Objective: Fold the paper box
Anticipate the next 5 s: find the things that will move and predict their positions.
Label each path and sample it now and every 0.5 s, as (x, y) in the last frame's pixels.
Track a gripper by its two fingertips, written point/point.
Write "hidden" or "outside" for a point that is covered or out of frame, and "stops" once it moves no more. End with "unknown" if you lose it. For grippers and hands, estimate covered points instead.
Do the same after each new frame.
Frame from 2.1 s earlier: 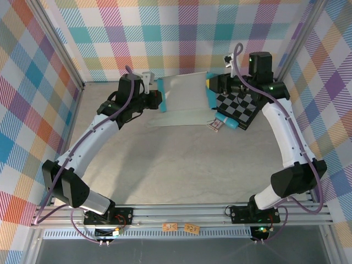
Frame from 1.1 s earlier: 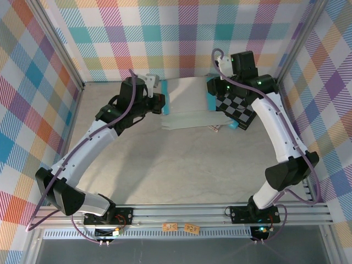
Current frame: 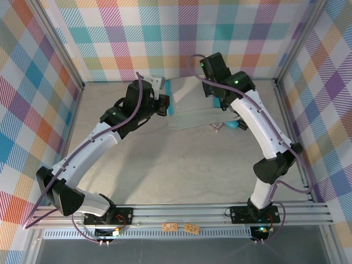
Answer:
teal and grey paper box: (196, 104) (195, 107) (192, 109) (191, 114) (190, 124) (190, 133) (189, 139) (189, 143) (187, 122) (185, 108) (185, 103)
robot's left gripper: (169, 98)/(169, 98) (167, 97)/(167, 97) (167, 96)/(167, 96) (167, 94)/(167, 94) (170, 98)/(170, 98) (169, 139)/(169, 139) (170, 147)/(174, 146) (172, 147)/(173, 147) (164, 112)/(165, 112) (160, 97)/(161, 97) (161, 94)/(161, 94)
robot's right gripper: (215, 83)/(216, 83) (213, 90)/(213, 90) (211, 97)/(213, 96) (211, 98)/(214, 98) (216, 98)/(216, 98) (207, 130)/(208, 130) (208, 135)/(208, 135) (208, 134)/(208, 134) (209, 107)/(209, 107) (206, 92)/(211, 92) (205, 91)/(213, 91)

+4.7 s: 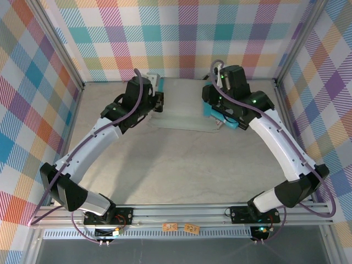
teal and grey paper box: (184, 106) (185, 101) (185, 97) (186, 96) (185, 95) (185, 96) (187, 97) (187, 96) (186, 95) (188, 94) (191, 95)
robot's left gripper: (161, 95)/(161, 95) (160, 93)/(161, 93) (159, 88)/(160, 88) (160, 88)/(160, 88) (161, 88)/(162, 88) (160, 88)/(160, 88) (161, 88)/(161, 88) (160, 87)/(161, 87) (160, 87)/(160, 87) (160, 86)/(160, 86) (164, 89)/(164, 89)
robot's right gripper: (206, 91)/(213, 91) (204, 90)/(213, 91) (217, 81)/(226, 82) (226, 82)/(230, 83) (215, 88)/(217, 89) (205, 90)/(211, 89) (209, 95)/(215, 93) (210, 94)/(219, 93) (204, 93)/(211, 93) (206, 91)/(210, 90) (209, 93)/(210, 93)

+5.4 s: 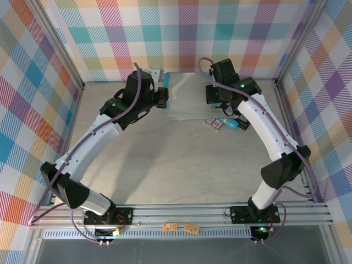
teal and grey paper box: (194, 97) (197, 97) (201, 98) (195, 104) (193, 119) (192, 135) (190, 151) (188, 148) stops
robot's left gripper: (167, 92)/(167, 92) (169, 93)/(169, 93) (172, 95)/(173, 95) (171, 105)/(171, 105) (168, 143)/(168, 143) (169, 149)/(169, 149) (171, 146)/(171, 146) (171, 142)/(171, 142) stops
robot's right gripper: (212, 94)/(213, 94) (214, 92)/(216, 92) (221, 91)/(222, 91) (220, 104)/(221, 104) (211, 148)/(211, 148) (210, 154)/(210, 154) (210, 160)/(210, 160) (204, 154)/(209, 156) (206, 150)/(215, 154) (206, 150)/(212, 152) (209, 148)/(216, 151)

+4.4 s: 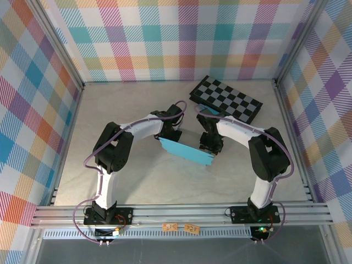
robot's right gripper: (205, 150)/(212, 152) (209, 150)/(216, 153) (210, 146)/(215, 148) (213, 147)/(213, 147) (214, 148)/(214, 148) (211, 148)/(214, 149) (209, 150)/(216, 152) (210, 155)/(211, 155) (210, 155)/(213, 155) (205, 155)/(213, 158) (208, 162)/(208, 162)

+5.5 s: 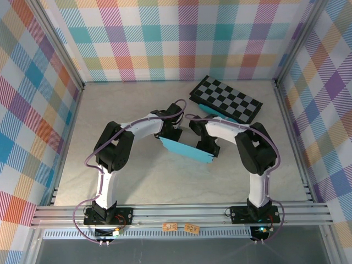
robot's left gripper: (173, 139)/(174, 139) (173, 139)/(173, 139) (174, 138)/(174, 138) (174, 138)/(174, 138) (174, 138)/(174, 138) (174, 138)/(174, 138) (174, 138)/(174, 138) (174, 138)/(174, 138) (174, 137)/(174, 137) (174, 137)/(174, 137) (173, 128)/(180, 129)
robot's right gripper: (207, 161)/(207, 161) (202, 157)/(209, 159) (208, 141)/(219, 145) (210, 144)/(216, 146) (212, 140)/(216, 141) (214, 140)/(215, 140) (213, 139)/(213, 139) (213, 139)/(213, 139) (206, 144)/(215, 146) (210, 149)/(211, 149) (213, 141)/(214, 141)

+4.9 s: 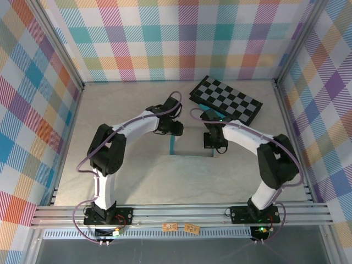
teal and grey paper box: (193, 142) (195, 140) (195, 134) (196, 133) (196, 133) (194, 135) (193, 139) (192, 141) (191, 142) (191, 138) (191, 132)
robot's left gripper: (172, 131)/(179, 132) (171, 126)/(180, 127) (171, 124)/(180, 124) (169, 125)/(177, 125) (175, 126)/(175, 126) (173, 130)/(176, 131) (174, 137)/(174, 137) (174, 141)/(174, 142) (169, 143)/(170, 143) (166, 130)/(174, 129) (165, 129)/(172, 129)
robot's right gripper: (213, 145)/(213, 145) (214, 137)/(214, 137) (216, 129)/(216, 129) (217, 129)/(217, 129) (216, 129)/(217, 129) (216, 131)/(216, 131) (214, 137)/(214, 137) (214, 142)/(214, 142) (212, 142)/(212, 142) (213, 136)/(213, 136) (213, 127)/(213, 127)

